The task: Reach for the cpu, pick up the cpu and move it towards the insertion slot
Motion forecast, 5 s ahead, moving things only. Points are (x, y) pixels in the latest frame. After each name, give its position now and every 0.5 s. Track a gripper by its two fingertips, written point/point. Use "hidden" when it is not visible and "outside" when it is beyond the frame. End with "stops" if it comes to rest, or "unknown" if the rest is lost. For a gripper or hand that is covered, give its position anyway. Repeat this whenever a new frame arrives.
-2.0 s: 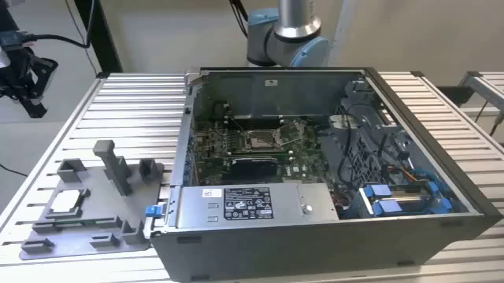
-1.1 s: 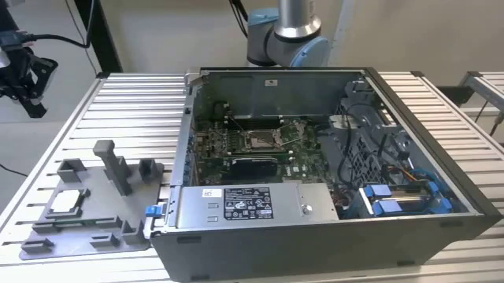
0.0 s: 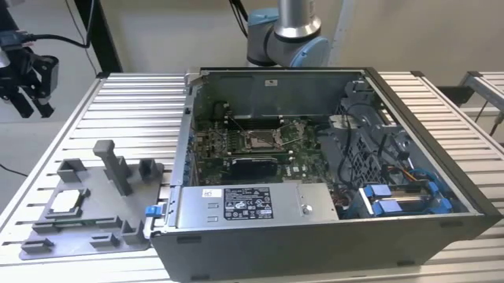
gripper: (68, 107)/(12, 108) (68, 107)/(12, 108) (68, 107)/(12, 108) (69, 108)/(13, 110) (71, 113)/(15, 115) (71, 121)/(15, 123) (70, 130)/(14, 133) (69, 136)/(14, 138) (71, 140)/(16, 142) (73, 144)/(19, 146) (75, 147)/(22, 150)

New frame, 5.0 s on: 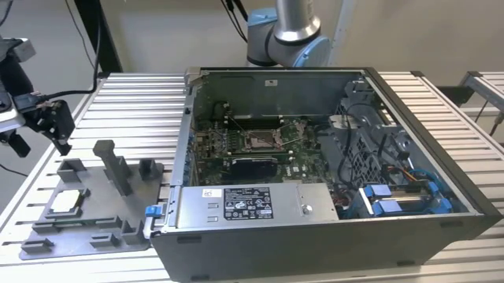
gripper: (75, 147)/(22, 150) (78, 151)/(25, 153) (80, 154)/(28, 157) (82, 158)/(31, 160) (84, 161)/(34, 164) (86, 165)/(37, 167) (87, 168)/(39, 171) (88, 174)/(40, 177) (89, 179)/(40, 183) (89, 184)/(40, 187) (88, 188)/(40, 192)

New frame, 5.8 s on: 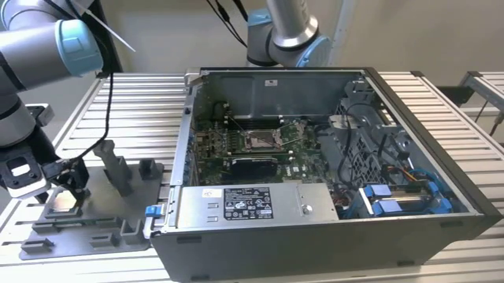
gripper: (89, 194)/(42, 197) (91, 196)/(44, 200) (91, 196)/(44, 200) (91, 197)/(45, 200) (91, 197)/(45, 200) (71, 202)/(71, 202) (71, 202)/(71, 202) (71, 203)/(71, 203) (70, 203)/(70, 203) (70, 202)/(70, 202) (67, 199)/(67, 199)

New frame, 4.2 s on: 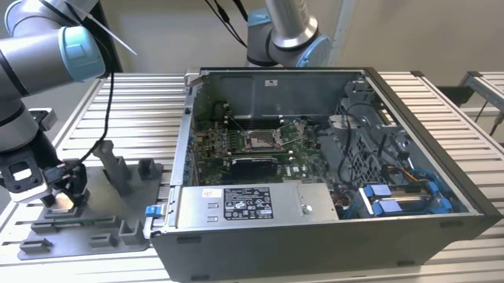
silver square CPU: (64, 202) (61, 200) (58, 197) (54, 193) (50, 189) (46, 185) (42, 181) (38, 176) (33, 170) (27, 163) (20, 155)
gripper: (70, 203)/(70, 203) (69, 201)/(69, 201) (66, 198)/(66, 198) (63, 195)/(63, 195) (60, 190)/(60, 190) (55, 185)/(55, 185) (51, 180)/(51, 180) (48, 175)/(48, 175) (43, 170)/(43, 170) (38, 163)/(38, 163) (32, 155)/(32, 155)

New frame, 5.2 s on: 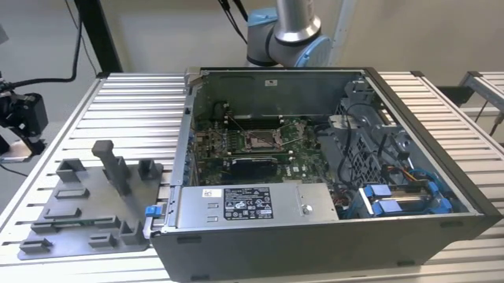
silver square CPU: (17, 152) (10, 142) (2, 132) (0, 123) hidden hidden hidden hidden hidden hidden (10, 88)
gripper: (29, 152)/(29, 152) (22, 143)/(22, 143) (15, 133)/(15, 133) (5, 121)/(5, 121) outside outside outside outside outside (10, 91)/(10, 91) (24, 90)/(24, 90)

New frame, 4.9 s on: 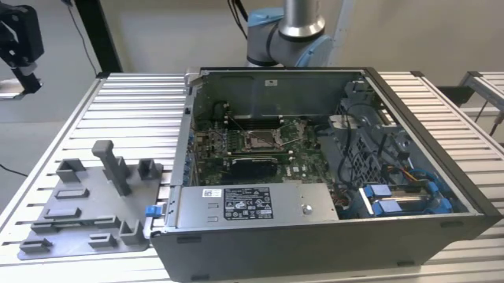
silver square CPU: (7, 88) (23, 88) (38, 87) (54, 87) (69, 86) (86, 85) (100, 85) (112, 84) (125, 84) (138, 84) (148, 83)
gripper: (21, 90)/(21, 90) (37, 90)/(37, 90) (51, 89)/(51, 89) (66, 88)/(66, 88) (81, 88)/(81, 88) (97, 87)/(97, 87) (113, 86)/(113, 86) (126, 86)/(126, 86) (137, 86)/(137, 86) (149, 86)/(149, 86) (160, 85)/(160, 85)

